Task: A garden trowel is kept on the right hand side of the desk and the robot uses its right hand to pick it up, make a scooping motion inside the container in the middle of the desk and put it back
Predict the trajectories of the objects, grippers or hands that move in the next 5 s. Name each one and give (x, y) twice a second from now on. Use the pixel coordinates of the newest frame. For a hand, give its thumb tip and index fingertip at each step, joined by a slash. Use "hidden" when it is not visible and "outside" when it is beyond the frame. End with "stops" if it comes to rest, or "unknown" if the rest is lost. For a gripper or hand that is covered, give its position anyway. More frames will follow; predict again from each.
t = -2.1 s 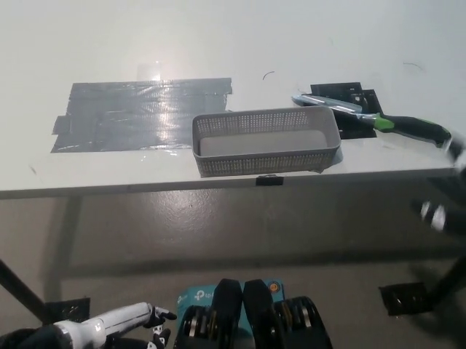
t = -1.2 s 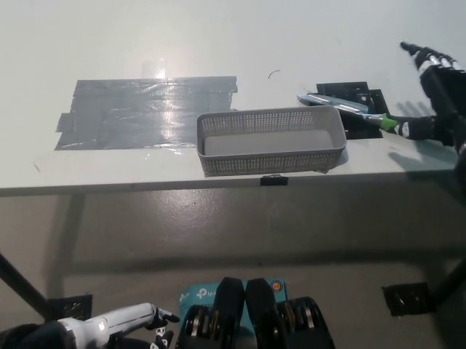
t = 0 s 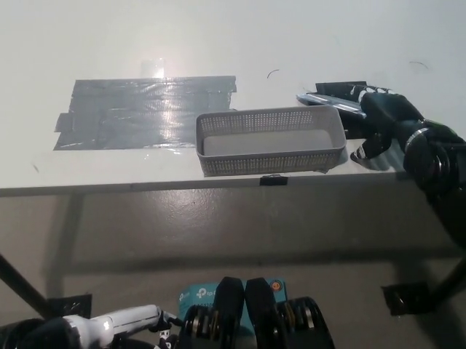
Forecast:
garden trowel with black and green handle: (377, 119) (377, 119) (377, 119) (379, 118) (382, 119) (384, 121) (386, 123) (389, 124) (402, 123) (432, 110) (436, 84)
right robot hand: (352, 156)/(351, 91) (372, 145)/(374, 102) (384, 142)/(383, 111) (387, 143)/(384, 113) (390, 143)/(385, 113) (391, 143)/(387, 116) (391, 145)/(390, 118) (393, 141)/(393, 118) (409, 139)/(407, 118) (444, 127)/(438, 104) (454, 101)/(444, 80)
left robot hand: (175, 336)/(183, 324) (174, 336)/(181, 324) (174, 335)/(182, 324) (175, 330)/(183, 320) (175, 331)/(183, 321) (174, 331)/(182, 322) (174, 327)/(182, 320) (173, 326)/(182, 318) (172, 327)/(180, 317) (169, 331)/(177, 320) (163, 338)/(172, 329)

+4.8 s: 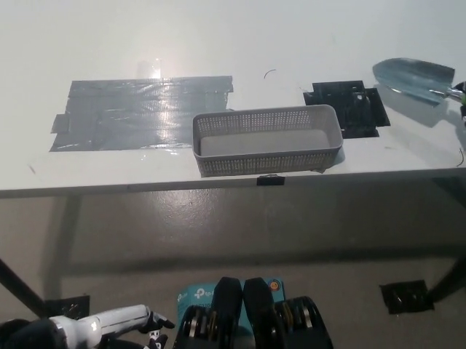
garden trowel with black and green handle: (446, 91) (420, 75) (391, 72) (385, 87) (382, 84) (376, 96) (366, 105) (346, 113) (316, 123) (294, 130) (299, 122)
right robot hand: (463, 109)/(456, 87) (439, 90)/(426, 70) (419, 83)/(400, 64) (414, 94)/(393, 79) (408, 90)/(388, 76) (397, 100)/(378, 84) (380, 112)/(361, 93) (357, 122)/(338, 103) (326, 136)/(307, 114) (307, 147)/(287, 121) (313, 140)/(294, 113)
left robot hand: (166, 336)/(175, 326) (161, 340)/(169, 331) (159, 339)/(167, 330) (158, 335)/(166, 326) (159, 331)/(167, 321) (161, 325)/(169, 315) (165, 319)/(173, 308) (169, 318)/(178, 306) (175, 322)/(183, 309) (179, 324)/(187, 310) (179, 333)/(187, 320)

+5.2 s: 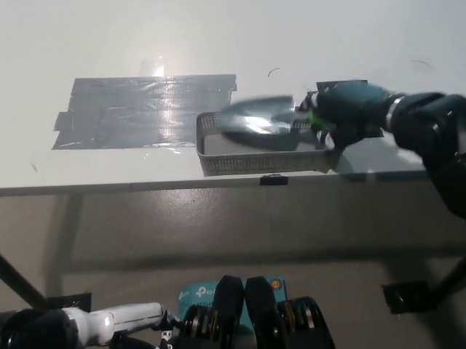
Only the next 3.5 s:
garden trowel with black and green handle: (306, 115) hidden (418, 101) (407, 97) (402, 104) (404, 113) stops
right robot hand: (320, 134)/(301, 106) (365, 1)/(357, 0) (413, 72)/(411, 57) (409, 111)/(408, 91) (408, 123)/(408, 90) (421, 126)/(423, 74) (431, 109)/(431, 52) (430, 111)/(427, 60)
left robot hand: (178, 339)/(186, 326) (175, 348)/(181, 338) (169, 348)/(177, 342) (165, 348)/(172, 343) (163, 348)/(170, 343) (163, 348)/(170, 343) (161, 348)/(168, 344) (160, 348)/(167, 348)

